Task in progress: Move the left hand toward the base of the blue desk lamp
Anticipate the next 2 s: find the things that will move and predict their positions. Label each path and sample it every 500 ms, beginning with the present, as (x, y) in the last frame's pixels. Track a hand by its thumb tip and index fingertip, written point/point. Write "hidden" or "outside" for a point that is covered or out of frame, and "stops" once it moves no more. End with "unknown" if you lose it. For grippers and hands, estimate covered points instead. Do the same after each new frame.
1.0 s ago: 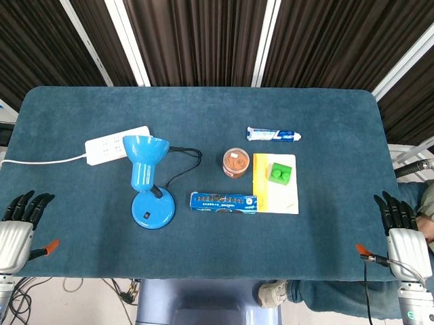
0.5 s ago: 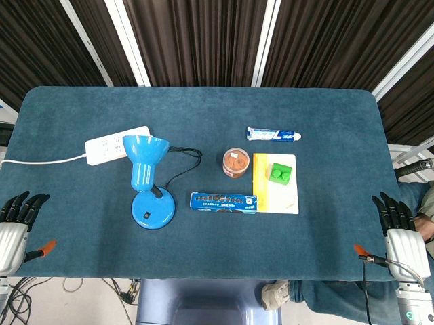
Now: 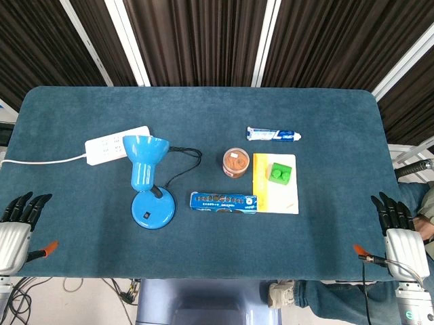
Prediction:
left robot hand: (57, 242)/(51, 195) (90, 229)/(96, 194) (126, 234)/(140, 209) (132, 237)/(145, 212) (134, 239)/(148, 214)

